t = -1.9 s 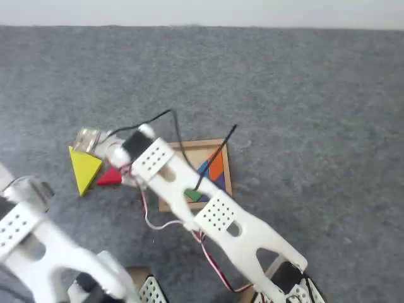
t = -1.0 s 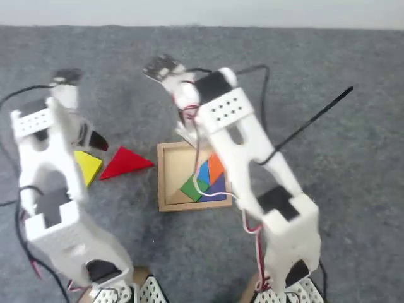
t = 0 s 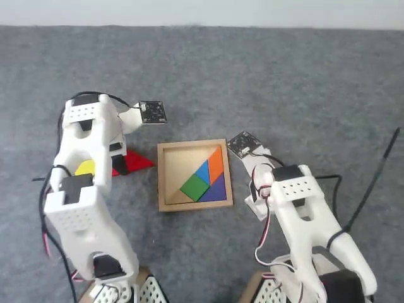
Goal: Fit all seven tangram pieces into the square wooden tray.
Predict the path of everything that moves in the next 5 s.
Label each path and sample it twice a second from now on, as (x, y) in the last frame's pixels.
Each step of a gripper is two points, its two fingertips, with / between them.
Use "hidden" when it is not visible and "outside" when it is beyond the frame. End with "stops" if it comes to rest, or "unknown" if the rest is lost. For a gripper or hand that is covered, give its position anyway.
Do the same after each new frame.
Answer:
large red triangle: (125, 163) (125, 162) (124, 161) (124, 161) (124, 162) (124, 162) (125, 165) (125, 169) (127, 172) (126, 169) (139, 168)
left gripper: (127, 175)/(113, 162) (126, 175)/(113, 162) (126, 172)/(114, 160) (128, 172)/(116, 160) (127, 175)/(115, 161) (126, 173)/(114, 161) (123, 172)/(115, 162) (121, 171)/(116, 164) (125, 182)/(120, 172) (124, 181)/(121, 173) (134, 179)/(133, 171)
right gripper: (252, 184)/(259, 181) (252, 184)/(259, 181) (252, 184)/(259, 181) (252, 184)/(259, 181) (252, 184)/(259, 181) (252, 184)/(259, 181) (252, 184)/(259, 181) (252, 184)/(259, 181) (252, 184)/(259, 181) (252, 184)/(259, 181) (261, 182)/(268, 179)

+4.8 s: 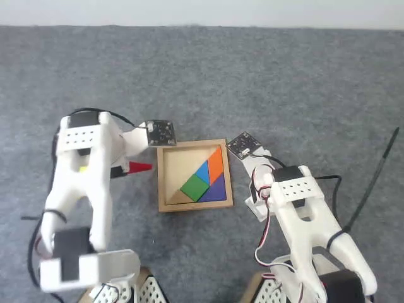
large red triangle: (122, 164) (163, 174) (184, 180) (189, 177) (192, 167) (191, 167) (191, 167) (191, 167) (190, 166) (185, 169) (176, 175)
square wooden tangram tray: (195, 175) (195, 175) (195, 175) (195, 175) (195, 175) (195, 175) (195, 175) (195, 175) (195, 175) (195, 175) (187, 180)
left gripper: (119, 175)/(117, 168) (156, 183)/(157, 175) (173, 190)/(176, 180) (180, 183)/(182, 175) (187, 171)/(184, 163) (125, 167)/(120, 163) (101, 178)/(94, 176) (104, 188)/(97, 186) (106, 192)/(99, 190) (108, 195)/(101, 193) (109, 195)/(102, 193)
right gripper: (252, 184)/(259, 181) (274, 179)/(281, 177) (283, 176)/(290, 174) (283, 175)/(290, 174) (281, 175)/(288, 173) (251, 170)/(258, 167) (220, 164)/(226, 161) (200, 166)/(206, 162) (196, 167)/(202, 163) (190, 171)/(196, 167) (176, 177)/(182, 172)

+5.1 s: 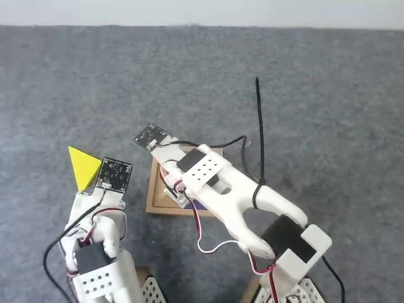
large red triangle: (174, 176) (169, 177) (165, 178) (165, 178) (165, 178) (168, 184) stops
large yellow triangle: (84, 168) (84, 168) (84, 168) (84, 168) (84, 168) (84, 168) (84, 168) (84, 168) (84, 168) (85, 173) (85, 177)
left gripper: (109, 195)/(102, 193) (109, 195)/(102, 193) (109, 195)/(102, 193) (109, 195)/(102, 193) (109, 195)/(102, 193) (109, 195)/(102, 193) (109, 195)/(102, 193) (93, 193)/(86, 192) (90, 175)/(82, 170) (82, 173)/(74, 170) (74, 170)/(66, 169)
right gripper: (173, 178)/(179, 174) (166, 172)/(172, 168) (146, 178)/(151, 173) (162, 165)/(167, 161) (176, 162)/(182, 158) (178, 169)/(184, 165) (179, 167)/(185, 163) (190, 167)/(196, 162) stops

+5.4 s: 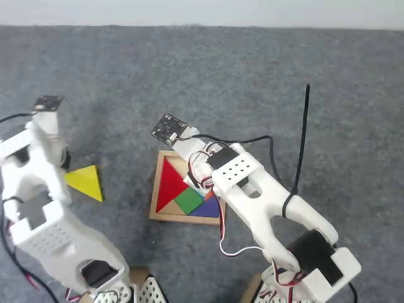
large yellow triangle: (86, 181) (90, 183) (95, 184) (98, 185) (94, 185) (90, 185) (90, 185) (91, 183) (90, 189) (104, 187) (127, 178)
left gripper: (68, 168)/(60, 168) (79, 181)/(70, 177) (91, 195)/(80, 186) (100, 203)/(88, 192) (102, 194)/(87, 187) (104, 186)/(86, 182) (107, 189)/(86, 183) (108, 189)/(86, 182) (106, 196)/(87, 188) (118, 192)/(101, 185) (140, 179)/(124, 176)
right gripper: (191, 169)/(197, 164) (191, 169)/(197, 164) (191, 169)/(197, 164) (191, 169)/(197, 164) (192, 171)/(197, 166) (192, 172)/(198, 168) (191, 171)/(196, 167) (190, 170)/(196, 165) (190, 170)/(196, 165) (203, 163)/(209, 159) (225, 151)/(232, 149)

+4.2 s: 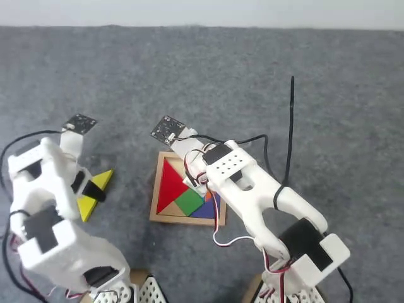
large yellow triangle: (90, 192) (113, 183) (136, 175) (158, 167) (172, 164) (186, 161) (180, 160) (180, 163) (182, 173) (191, 189) (193, 177)
left gripper: (105, 199)/(87, 190) (127, 187)/(110, 181) (149, 174)/(133, 173) (170, 162)/(157, 164) (185, 160)/(170, 162) (200, 158)/(184, 160) (194, 157)/(179, 159) (194, 163)/(178, 162) (196, 177)/(181, 172) (205, 192)/(189, 186) (209, 172)/(193, 174)
right gripper: (190, 170)/(196, 165) (212, 158)/(218, 155) (234, 146)/(241, 144) (256, 134)/(263, 134) (258, 134)/(265, 133) (260, 133)/(268, 133) stops

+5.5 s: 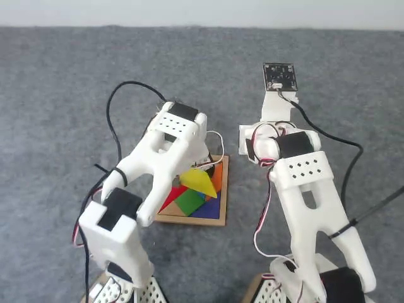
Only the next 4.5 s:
large yellow triangle: (196, 178) (193, 167) (192, 167) (195, 164) stops
left gripper: (212, 172)/(195, 175) (206, 158)/(192, 165) (205, 157)/(191, 165) (198, 153)/(193, 164) (196, 152)/(193, 164) (196, 151)/(193, 163) (194, 151)/(193, 164) stops
right gripper: (263, 133)/(270, 132) (263, 133)/(270, 132) (263, 133)/(270, 132) (263, 133)/(270, 132) (259, 140)/(267, 138) (254, 152)/(261, 150) (247, 158)/(254, 155) (240, 163)/(247, 159) (236, 165)/(243, 161) (235, 166)/(242, 162)

